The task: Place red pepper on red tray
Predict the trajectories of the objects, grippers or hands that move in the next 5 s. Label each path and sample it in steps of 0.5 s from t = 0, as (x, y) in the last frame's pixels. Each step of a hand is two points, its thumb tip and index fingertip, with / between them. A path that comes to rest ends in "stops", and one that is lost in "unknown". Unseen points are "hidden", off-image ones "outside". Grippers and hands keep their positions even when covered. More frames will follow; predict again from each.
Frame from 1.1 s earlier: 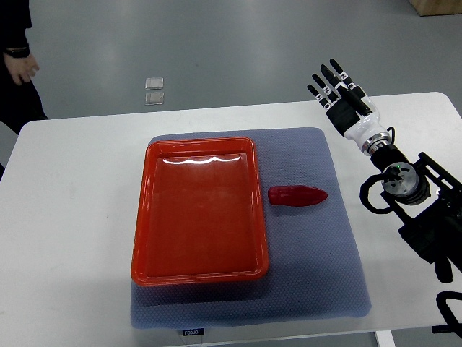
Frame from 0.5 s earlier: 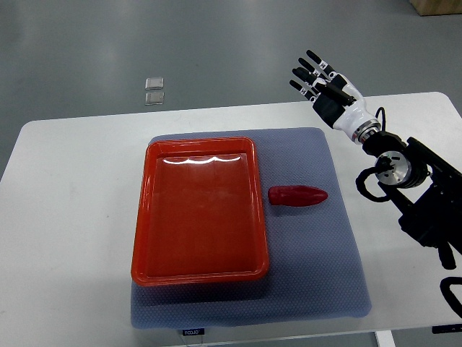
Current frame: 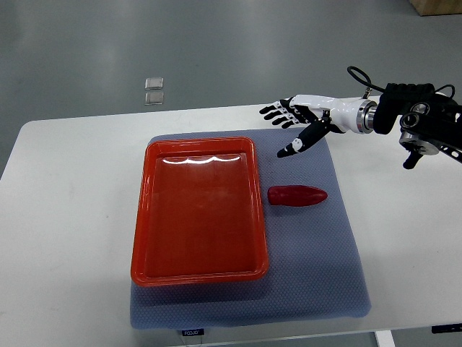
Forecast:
red pepper: (297, 196) (297, 196) (297, 196) (297, 196) (297, 166) (255, 141) (184, 187) (191, 201) (192, 205) stops
black and white robot hand: (279, 155)/(261, 112) (300, 197)/(276, 155) (299, 212)/(276, 170) (297, 213)/(278, 180) (303, 179)/(286, 154) (261, 153)/(245, 130) (193, 196)/(175, 176) (198, 209)/(182, 190) (198, 206)/(180, 187) (209, 165)/(195, 136) (246, 60)/(256, 37)

